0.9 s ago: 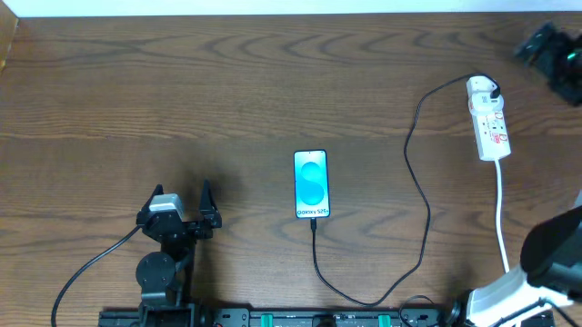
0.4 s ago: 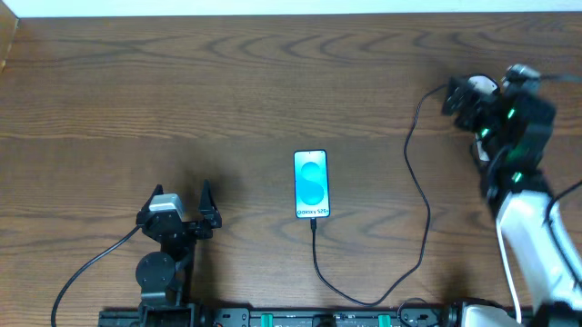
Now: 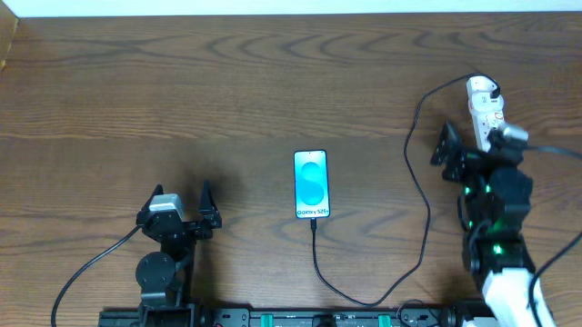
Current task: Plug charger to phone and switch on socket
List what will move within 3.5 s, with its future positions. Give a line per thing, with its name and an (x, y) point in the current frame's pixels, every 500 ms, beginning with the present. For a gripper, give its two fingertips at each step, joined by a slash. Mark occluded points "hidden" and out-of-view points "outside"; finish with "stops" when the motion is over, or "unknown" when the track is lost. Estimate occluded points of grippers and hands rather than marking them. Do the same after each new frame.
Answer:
robot's right gripper: (446, 126)/(492, 136) (446, 171)/(493, 180) (451, 178)/(501, 186) stops

